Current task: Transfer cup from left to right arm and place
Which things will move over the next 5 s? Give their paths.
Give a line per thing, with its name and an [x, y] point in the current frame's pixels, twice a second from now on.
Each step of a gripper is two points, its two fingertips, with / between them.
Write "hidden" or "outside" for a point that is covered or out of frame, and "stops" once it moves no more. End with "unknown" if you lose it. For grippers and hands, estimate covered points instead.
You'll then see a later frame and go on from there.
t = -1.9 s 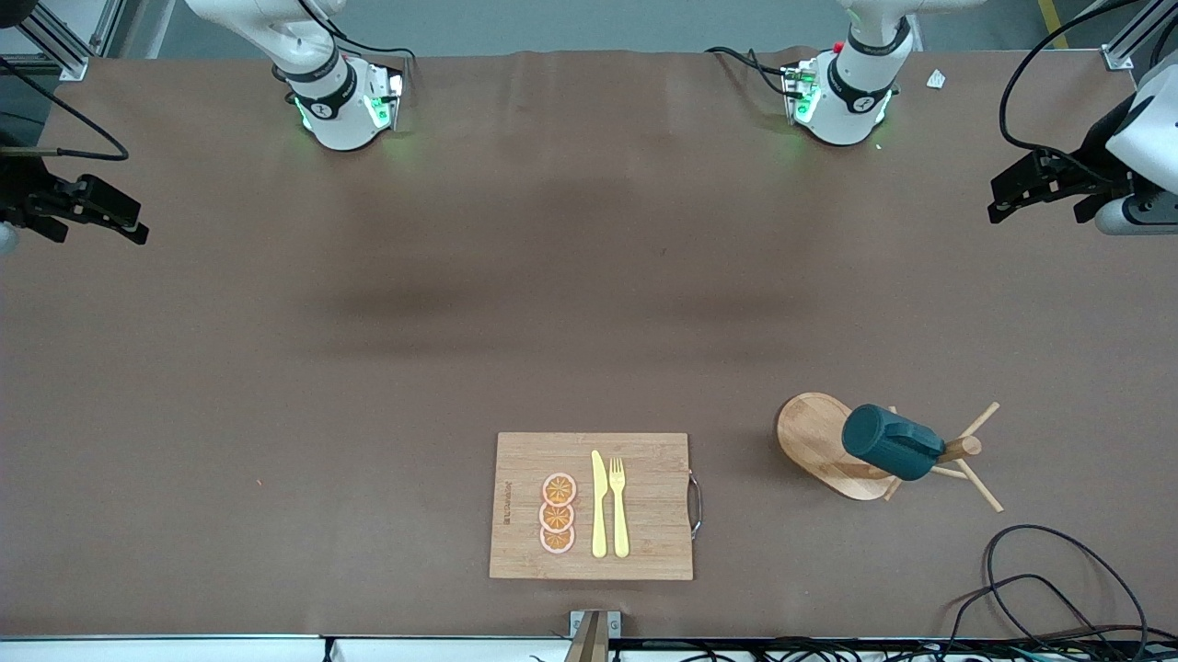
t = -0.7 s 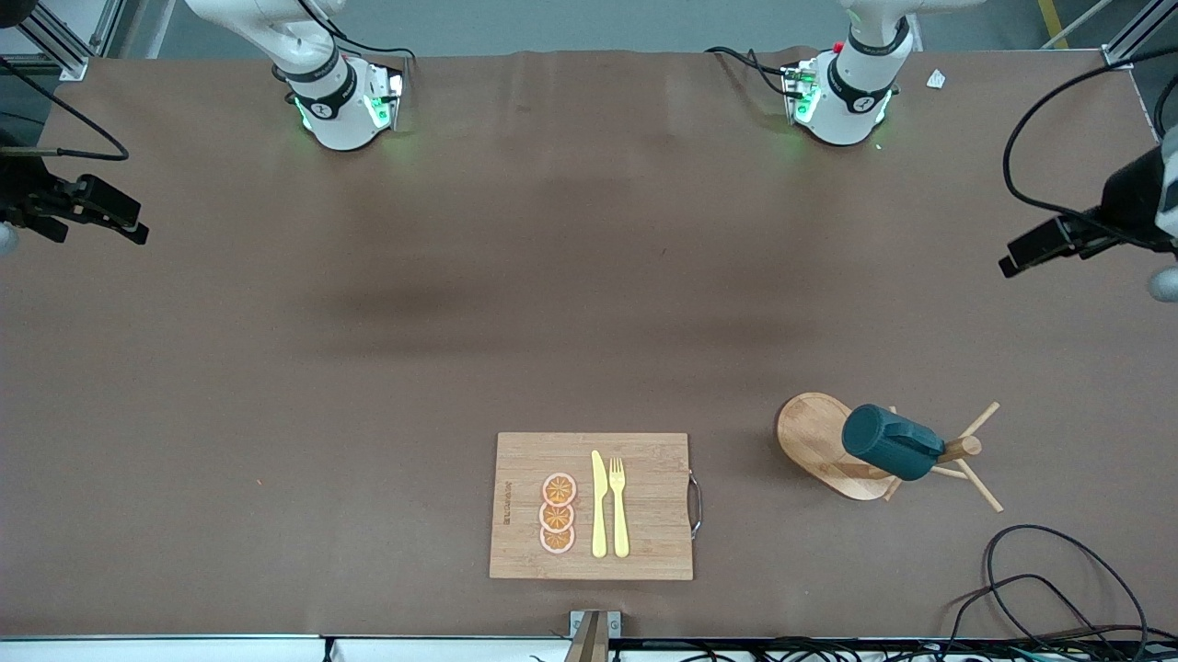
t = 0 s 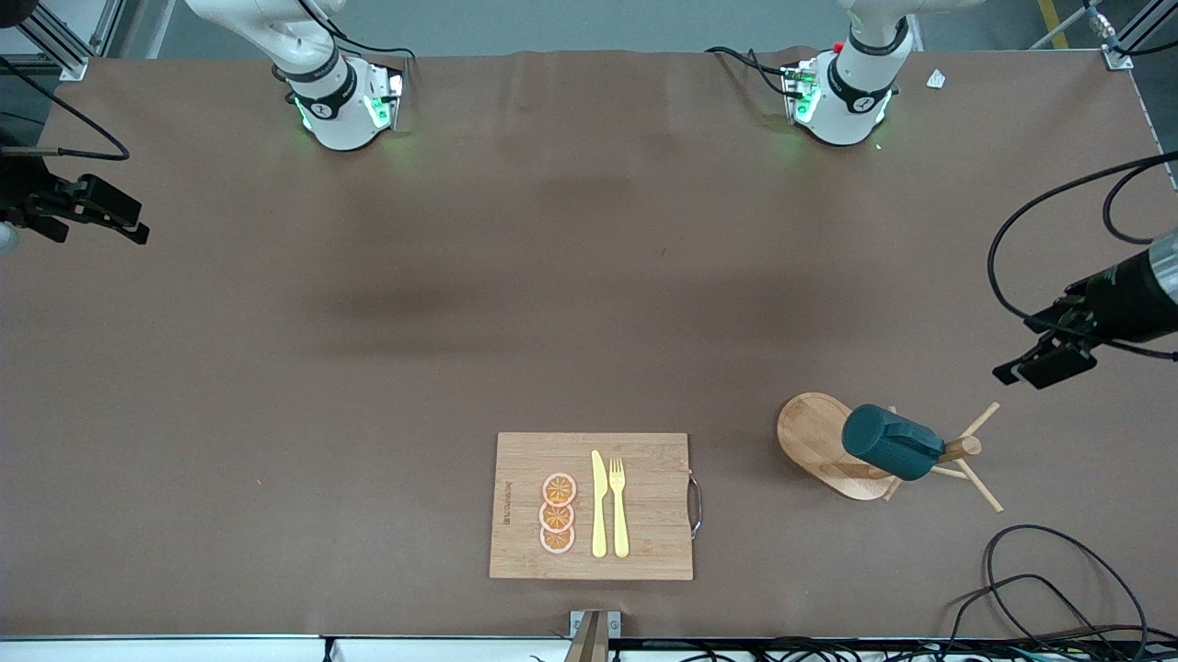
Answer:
dark teal cup: [891, 441] [891, 441] [891, 441] [891, 441] [891, 443] [890, 447] [886, 449] [868, 446] [803, 426] [738, 407] [680, 383]
robot's left gripper: [1001, 376]/[1028, 329] [959, 424]/[971, 368] [911, 450]/[920, 393] [899, 461]/[907, 404] [892, 473]/[898, 417] [883, 476]/[888, 420] [879, 474]/[883, 424] [872, 475]/[875, 425] [769, 433]/[794, 391] [697, 408]/[735, 375] [636, 382]/[679, 355]

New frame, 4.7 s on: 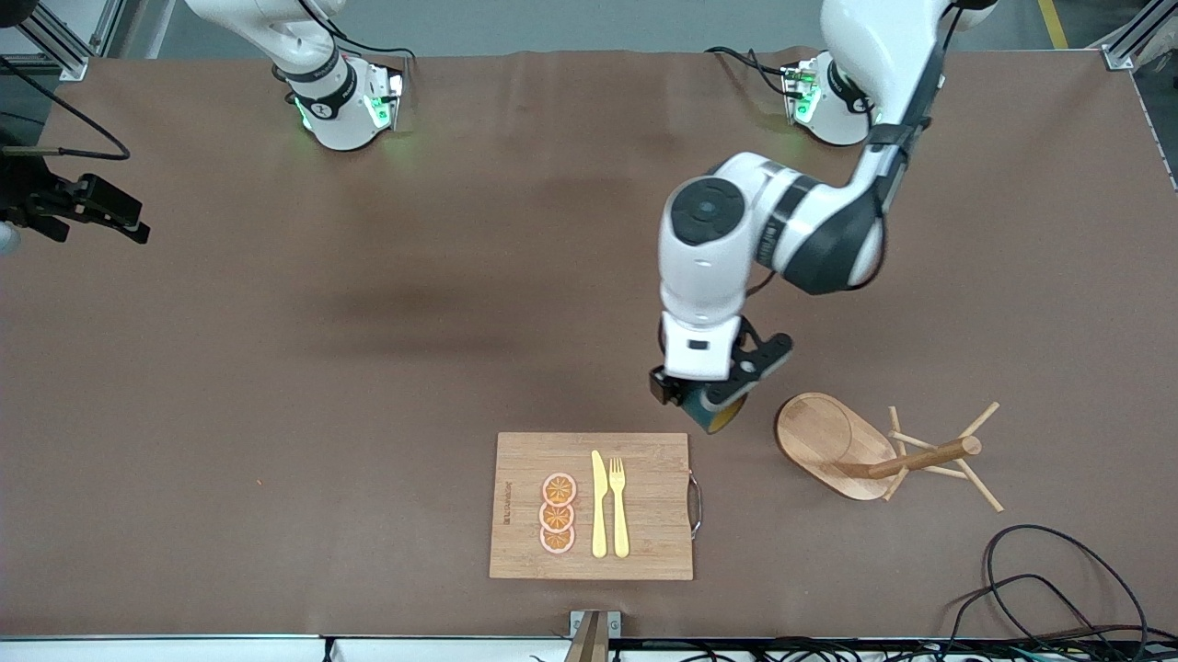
dark teal cup: [712, 399] [659, 373] [606, 347] [571, 330] stops
robot's left gripper: [674, 399]/[715, 368] [615, 373]/[658, 347] [569, 349]/[612, 328] [546, 335]/[586, 319] [549, 336]/[589, 323] [540, 326]/[586, 313] [539, 266]/[580, 245] [549, 256]/[590, 225] [646, 302]/[690, 257] [793, 340]/[843, 293] [932, 312]/[992, 273]
robot's right gripper: [68, 235]/[143, 236] [68, 235]/[143, 236] [68, 235]/[143, 236] [68, 234]/[143, 236] [68, 234]/[143, 236] [68, 234]/[143, 236] [71, 233]/[146, 234] [118, 258]/[190, 256] [202, 270]/[267, 269] [351, 264]/[413, 269] [433, 308]/[490, 306]

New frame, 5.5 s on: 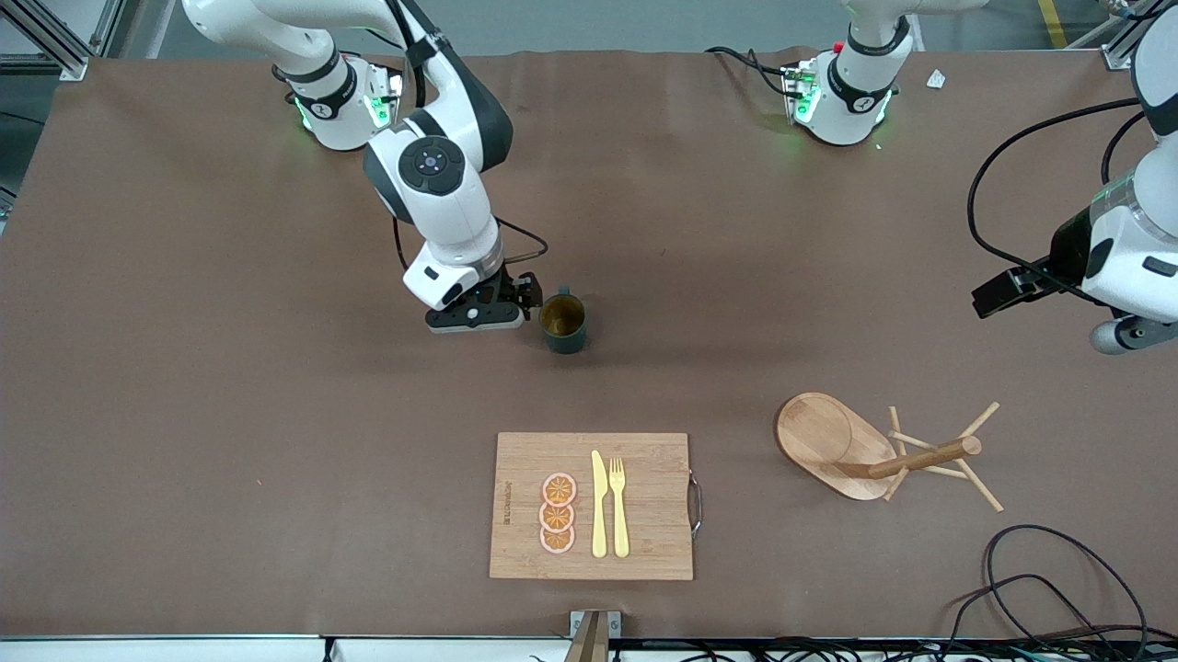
dark teal cup: [565, 324] [565, 324] [565, 324] [565, 324] [565, 324] [563, 324] [553, 326] [492, 314] [382, 289] [302, 287] [215, 297]
robot's left gripper: [982, 311]/[1053, 287] [987, 305]/[1062, 289] [1031, 259]/[1114, 249] [1021, 226]/[1101, 216] [1015, 217]/[1092, 209] [990, 218]/[1067, 213] [969, 219]/[1046, 212] [988, 223]/[1065, 213] [999, 222]/[1077, 215] stops
robot's right gripper: [469, 322]/[524, 318] [500, 309]/[552, 304] [506, 317]/[557, 313] [512, 324]/[560, 322] [521, 329]/[551, 328] [531, 330]/[545, 330] [538, 330]/[540, 330] [485, 315]/[488, 315] [344, 294]/[348, 293] [275, 296]/[278, 295] [172, 309]/[175, 307]

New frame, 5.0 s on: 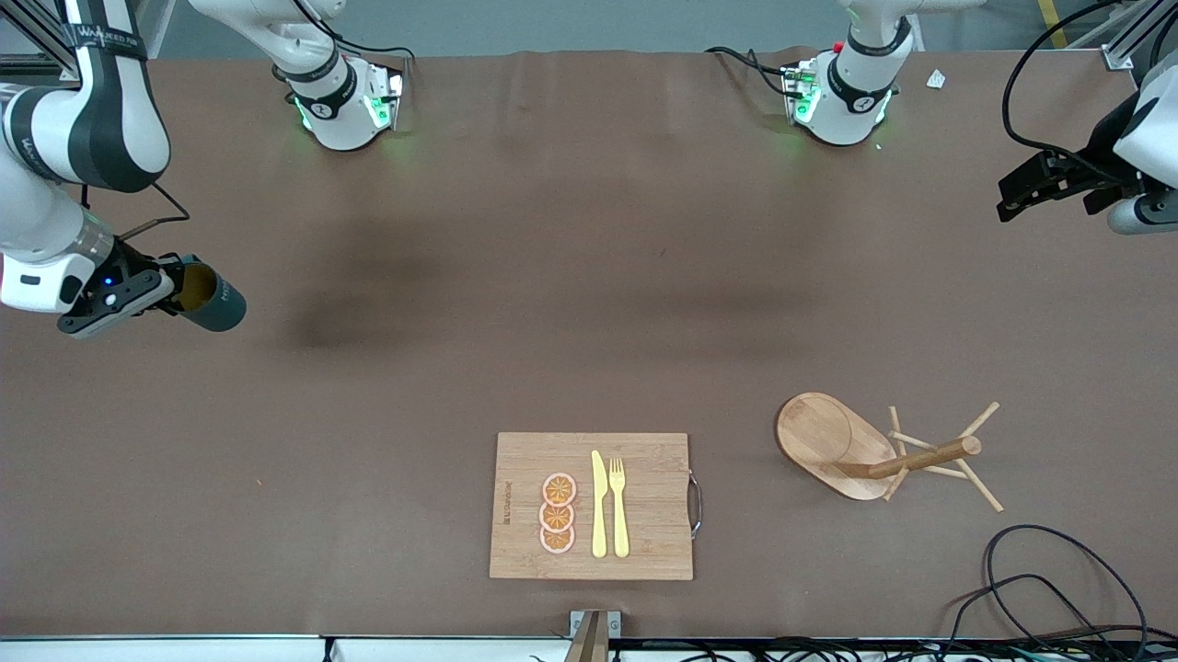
dark teal cup: [208, 298] [211, 305] [214, 312] [232, 317] [258, 322] stops
robot's right gripper: [172, 310]/[175, 308] [184, 315]/[186, 313] [194, 332]/[195, 329] [218, 332]/[219, 330] [247, 336]/[247, 334] [250, 337]/[251, 335] [249, 349]/[254, 325] [242, 357]/[252, 312] [216, 361]/[230, 312] [160, 348]/[187, 291] [49, 324]/[109, 270]

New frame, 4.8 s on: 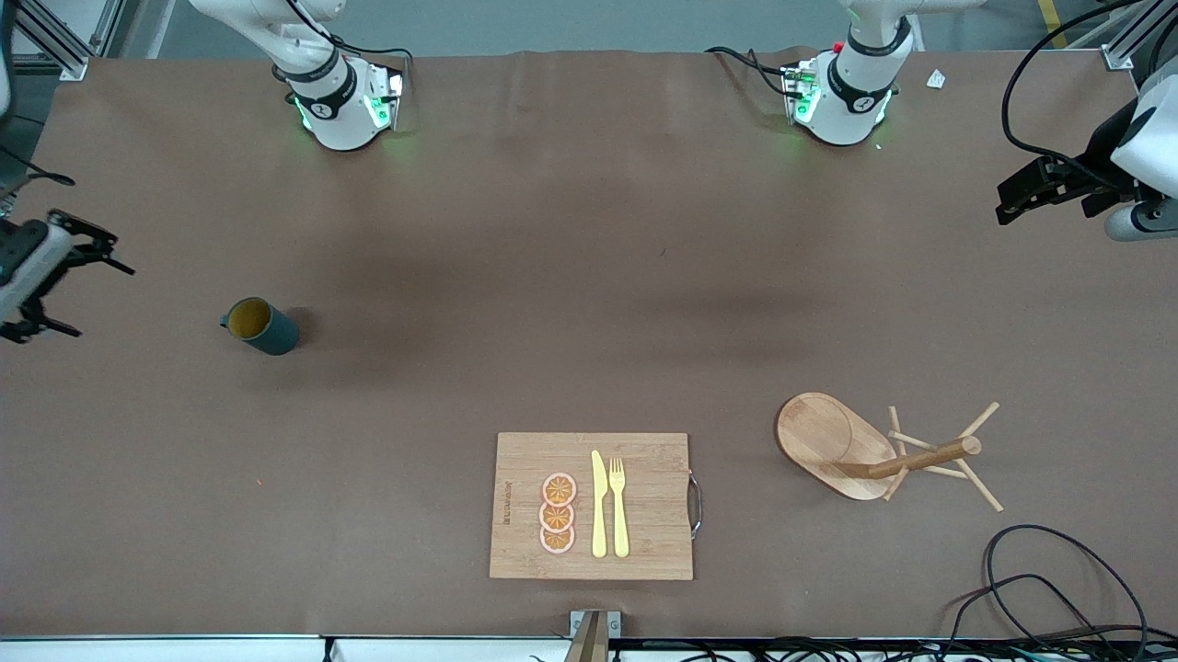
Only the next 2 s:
robot's right gripper: [81, 330]/[130, 274] [50, 316]/[119, 275] outside/[73, 246] [20, 245]/[95, 251] [34, 248]/[113, 250]

